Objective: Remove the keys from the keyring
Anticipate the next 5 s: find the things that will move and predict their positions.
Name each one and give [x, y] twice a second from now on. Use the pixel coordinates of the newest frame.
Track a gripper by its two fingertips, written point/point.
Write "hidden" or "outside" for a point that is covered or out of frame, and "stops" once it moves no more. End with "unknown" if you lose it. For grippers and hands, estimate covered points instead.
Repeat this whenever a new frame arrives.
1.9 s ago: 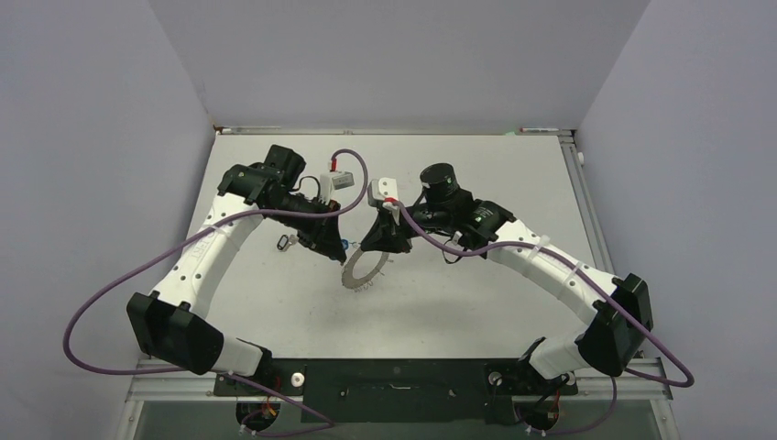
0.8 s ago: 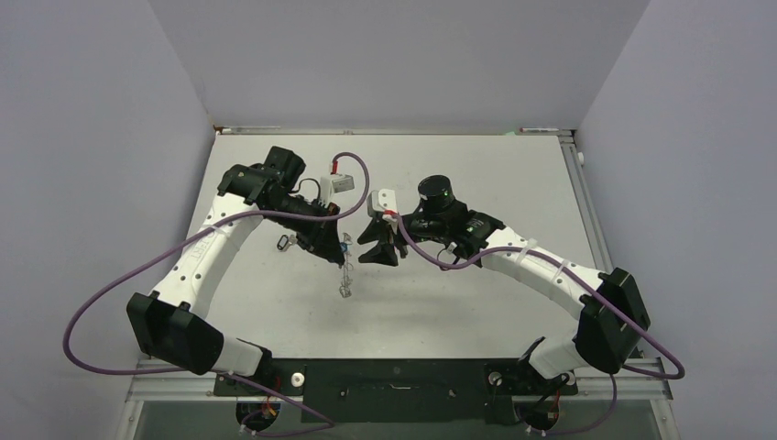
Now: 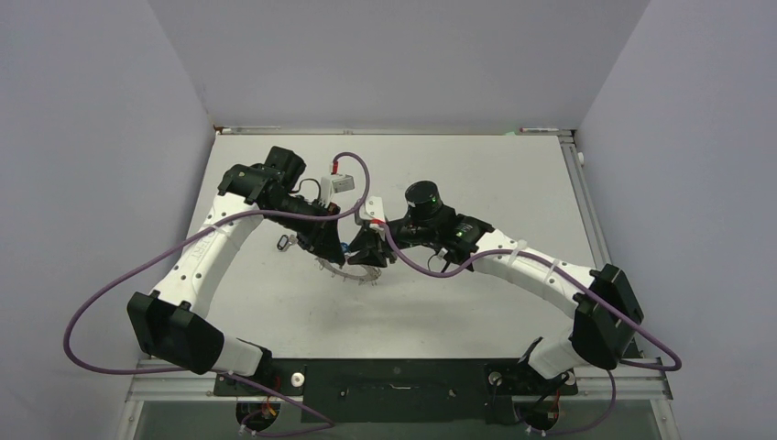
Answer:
flat metal keyring disc with small loops: [350, 266] [354, 264] [358, 261] [352, 266] [354, 267] [336, 266] [337, 268] [347, 270] [351, 261] [357, 259] [368, 249]
key with blue tag: [344, 248] [342, 246] [340, 243] [339, 244] [339, 244] [340, 245] [338, 245] [336, 243] [332, 244] [328, 240] [292, 226]
robot's left gripper: [344, 260]/[345, 261] [341, 258]/[342, 258] [340, 257]/[341, 257] [340, 257]/[341, 257] [339, 256]/[341, 256] [341, 257]/[342, 258] [342, 258]/[343, 258] [337, 254]/[338, 255] [332, 258]/[333, 259] [331, 256]/[332, 257] [295, 229]/[297, 229]
robot's right gripper: [347, 262]/[346, 251] [349, 252]/[348, 249] [352, 241]/[352, 238] [354, 250]/[354, 245] [355, 256]/[354, 243] [347, 260]/[347, 244] [342, 258]/[342, 250] [344, 250]/[344, 247] [347, 244]/[347, 240] [352, 241]/[353, 238] [369, 230]/[369, 227]

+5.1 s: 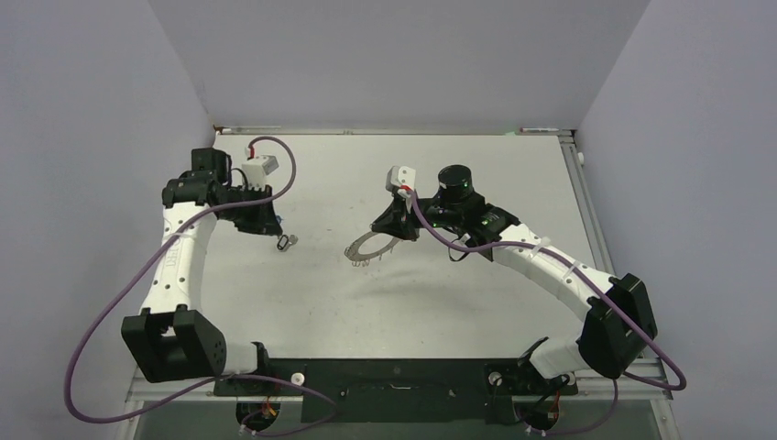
flat metal keyring disc with small loops: [373, 246] [374, 246] [378, 246] [388, 241] [410, 228] [441, 215] [441, 212] [431, 233] [429, 249] stops
key with blue tag: [278, 221] [259, 245] [262, 243] [265, 242] stops
robot's left gripper: [281, 231]/[283, 231] [259, 250]/[260, 251] [262, 243]/[264, 243] [263, 244]/[269, 245] [249, 233]/[278, 236] [272, 207]/[303, 217] [279, 209]/[310, 216] [280, 212]/[311, 219] [280, 213]/[311, 220] [280, 214]/[311, 221] [264, 207]/[295, 210]
robot's right gripper: [372, 228]/[372, 225] [373, 229]/[373, 226] [376, 231]/[377, 228] [381, 226]/[382, 224] [405, 213]/[406, 210] [441, 197]/[443, 195] [437, 197]/[439, 195] [424, 249]/[425, 246] [423, 268]/[425, 265] [423, 283]/[431, 265] [447, 224]/[468, 202]

